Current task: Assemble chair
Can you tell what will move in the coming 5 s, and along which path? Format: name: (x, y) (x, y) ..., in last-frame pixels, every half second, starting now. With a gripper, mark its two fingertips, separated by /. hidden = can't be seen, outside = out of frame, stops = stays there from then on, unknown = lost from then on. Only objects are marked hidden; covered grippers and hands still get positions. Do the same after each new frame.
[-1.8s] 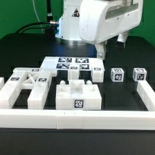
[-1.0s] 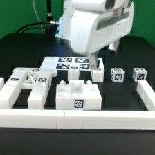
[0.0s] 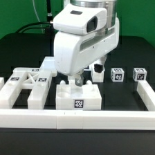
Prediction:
white chair seat: (78, 96) (78, 96) (78, 96) (78, 96) (77, 97) (76, 97) (84, 97) (102, 98) (121, 102) stops
gripper: (81, 84)/(96, 73) (77, 88)/(99, 80) (78, 87)/(104, 81) (80, 92)/(107, 89) (80, 99)/(108, 96) (92, 98)/(96, 98) (95, 98)/(96, 97) (120, 98)/(122, 98) (139, 104)/(140, 104) (140, 105)/(142, 105) (126, 100)/(145, 98)

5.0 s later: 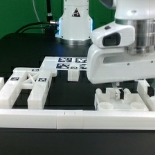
gripper: (126, 100)/(145, 98) (108, 79)/(137, 76) (103, 81)/(132, 77) (81, 75)/(108, 72) (83, 73)/(109, 71) (86, 69)/(110, 68) (85, 70)/(109, 70) (85, 73)/(108, 73) (85, 76)/(108, 76) (93, 77)/(103, 76) (94, 68)/(105, 67)

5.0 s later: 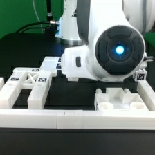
white chair leg: hidden hidden (104, 56) (104, 64) (113, 60) (125, 64) (136, 69) (142, 77) (146, 83) (143, 87) (143, 89)
gripper: (94, 68)/(105, 67) (95, 60)/(106, 59) (97, 60)/(109, 58) (98, 62)/(110, 61) (106, 53)/(119, 52) (110, 54)/(123, 53) (131, 58)/(145, 57) (136, 63)/(149, 62) (142, 73)/outside (138, 76)/(151, 75) (138, 79)/(151, 77)

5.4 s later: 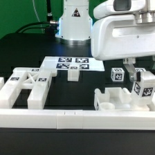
white chair seat: (120, 102) (122, 103) (122, 103) (122, 103) (122, 103) (122, 103) (122, 103) (122, 103) (126, 102) (128, 103) (129, 103)
white chair leg: (144, 91) (143, 92) (143, 92) (143, 92) (143, 92) (143, 92) (143, 92) (143, 91) (145, 92) (148, 93) (148, 93)
gripper: (139, 81)/(152, 79) (135, 82)/outside (128, 76)/outside (129, 71)/outside (128, 74)/outside (129, 79)/outside (130, 87)/outside (138, 86)/(151, 83) (138, 85)/(154, 85) (142, 84)/outside (142, 84)/outside

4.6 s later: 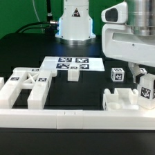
gripper: (142, 84)/outside (140, 83)/outside (136, 82)/outside (135, 82)/outside (135, 86)/outside (142, 87)/outside (143, 87)/outside (143, 86)/outside (144, 85)/outside (149, 85)/outside (143, 82)/outside

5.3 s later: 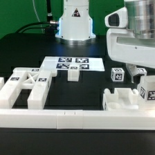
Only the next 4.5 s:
gripper: (140, 84)/outside (136, 85)/outside (134, 90)/outside (142, 89)/outside (143, 88)/outside (142, 87)/outside (143, 86)/(154, 91) (146, 85)/(153, 91) (139, 84)/outside (134, 84)/outside

